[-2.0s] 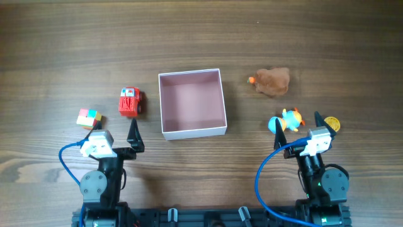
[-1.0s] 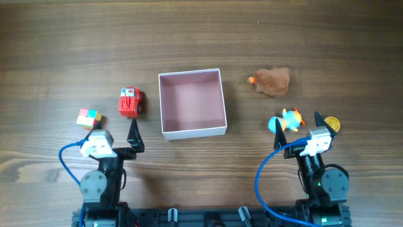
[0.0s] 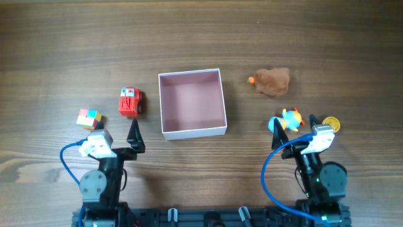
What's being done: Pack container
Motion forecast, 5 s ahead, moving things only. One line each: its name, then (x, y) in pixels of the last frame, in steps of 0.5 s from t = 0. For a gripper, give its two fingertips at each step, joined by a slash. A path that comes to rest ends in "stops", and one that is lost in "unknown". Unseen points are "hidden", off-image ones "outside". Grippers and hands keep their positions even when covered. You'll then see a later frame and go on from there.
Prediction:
white box with pink interior: (192, 104) (192, 104) (192, 104) (192, 104) (192, 104) (192, 104) (192, 104) (192, 104) (192, 104) (186, 100) (184, 99)
red toy truck: (130, 102) (130, 102) (130, 102) (130, 102) (130, 102) (130, 102) (130, 102) (142, 91) (184, 89) (167, 90) (168, 91)
robot's left gripper: (103, 122)/(134, 120) (94, 103)/(128, 95) (105, 91)/(136, 84) (116, 102)/(143, 99) (118, 99)/(141, 99) (121, 103)/(139, 103) (124, 102)/(136, 102) (137, 90)/(150, 91) (176, 88)/(189, 88) (161, 90)/(173, 88) (158, 90)/(177, 88)
robot's right gripper: (276, 120)/(308, 116) (279, 105)/(313, 104) (287, 99)/(322, 102) stops

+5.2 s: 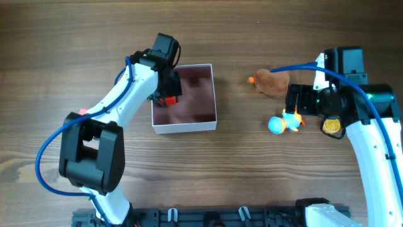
multicoloured puzzle cube: (89, 119) (89, 119) (89, 119) (89, 119) (89, 119) (89, 119) (96, 109) hidden hidden (188, 89) hidden
robot's left gripper: (159, 93)/(176, 91) (145, 84)/(170, 83) (64, 119)/(90, 99) (86, 131)/(100, 104) (87, 134)/(100, 107) (88, 128)/(94, 114) (89, 130)/(95, 118) (136, 76)/(150, 69) (180, 86)/(194, 83) (180, 87)/(197, 85) (181, 87)/(196, 86)

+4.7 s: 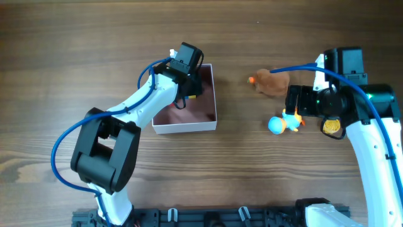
white box with pink interior: (184, 99) (184, 99) (184, 99) (181, 99) (181, 99) (180, 99) (175, 98) (174, 98) (174, 98) (187, 96) (195, 94)
red toy truck: (169, 91) (169, 91) hidden hidden hidden hidden (157, 89) (157, 89) (157, 89) (168, 90) (175, 89)
multicoloured puzzle cube: (188, 89) hidden (188, 90) (183, 90) (183, 90) hidden hidden (176, 88) (176, 88) (186, 86) (192, 85)
robot's left gripper: (180, 87)/(197, 86) (182, 78)/(196, 77) (182, 82)/(196, 82) (175, 88)/(194, 88) (174, 80)/(194, 80) (198, 90)/(199, 90) (188, 85)/(197, 86) (101, 75)/(133, 66) (88, 96)/(109, 82) (133, 103)/(156, 96) (135, 78)/(157, 71)
robot's right gripper: (288, 101)/(324, 104) (288, 101)/(324, 104) (288, 102)/(324, 105) (288, 103)/(324, 105) (288, 103)/(324, 105) (288, 103)/(324, 106) (288, 103)/(324, 105) (305, 85)/(338, 104) (280, 96)/(307, 117) (279, 100)/(306, 119) (278, 101)/(306, 119)

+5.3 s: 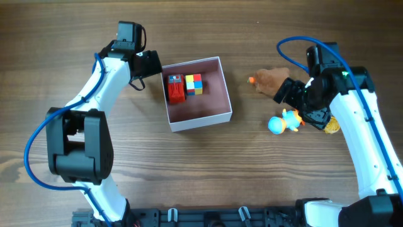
white box with pink interior: (196, 94) (200, 96) (200, 96) (200, 96) (200, 96) (200, 96) (200, 96) (204, 97) (212, 97) stops
red toy truck: (176, 88) (182, 87) (182, 87) (182, 87) (182, 87) (182, 87) (182, 87) (186, 87) (192, 88) stops
multicoloured puzzle cube: (194, 84) (200, 86) (200, 86) (200, 86) (200, 86) (200, 86) (200, 86) (204, 85) (209, 83) stops
blue and orange toy duck: (286, 121) (286, 121) (286, 121) (286, 122) (290, 124) (258, 104) (226, 85) (221, 86) (224, 88) (225, 87) (227, 86)
robot's left gripper: (137, 72)/(158, 65) (138, 76)/(165, 70) (115, 85)/(144, 75) (115, 85)/(144, 75) (115, 85)/(144, 76) (95, 82)/(128, 70) (90, 83)/(122, 69) stops
robot's right gripper: (278, 101)/(306, 119) (277, 100)/(304, 119) (273, 105)/(294, 127) (280, 117)/(294, 131) (288, 120)/(289, 120) (231, 63)/(231, 63) (220, 81)/(221, 81) (212, 86)/(224, 84) (215, 84)/(235, 81) (303, 56)/(335, 78) (276, 75)/(302, 50)

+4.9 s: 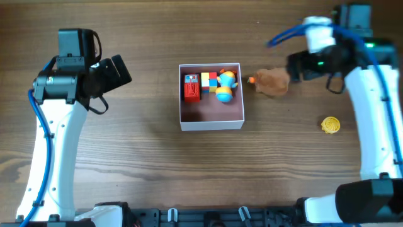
brown plush animal: (271, 82) (271, 82) (252, 87) (233, 93) (214, 98) (205, 111) (209, 112) stops
robot's left gripper: (90, 85)/(123, 71) (90, 83)/(122, 70) (89, 82)/(122, 68) (86, 83)/(119, 68) (78, 95)/(109, 78) stops
robot's right gripper: (289, 69)/(323, 59) (265, 94)/(278, 70) (261, 94)/(272, 73) (268, 80)/(270, 78) (211, 94)/(213, 88) (207, 110)/(208, 104) (209, 119)/(211, 112) (204, 124)/(209, 98) (247, 81)/(282, 62) (335, 104)/(359, 127) (321, 113)/(343, 134)

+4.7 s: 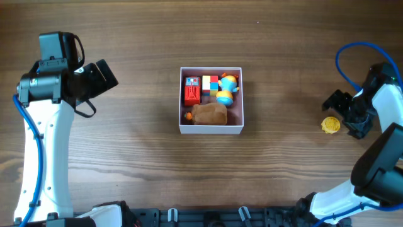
round yellow lattice toy: (331, 125) (331, 125) (331, 126) (332, 127) hidden hidden hidden (190, 112) stops
robot's left gripper: (78, 94)/(109, 77) (78, 94)/(109, 77) (78, 94)/(109, 77) (78, 94)/(109, 77) (78, 94)/(109, 77) (78, 95)/(110, 78) (78, 95)/(110, 78) (78, 95)/(110, 78) (94, 66)/(128, 55) (86, 100)/(125, 93) (91, 138)/(127, 132)
robot's right gripper: (325, 110)/(348, 131) (320, 115)/(342, 135) (322, 118)/(341, 135) (327, 122)/(338, 131) (314, 100)/(327, 108) (181, 103)/(192, 91) (184, 114)/(194, 103) (188, 110)/(195, 104) (295, 24)/(335, 28) (311, 96)/(350, 103) (305, 119)/(342, 126)

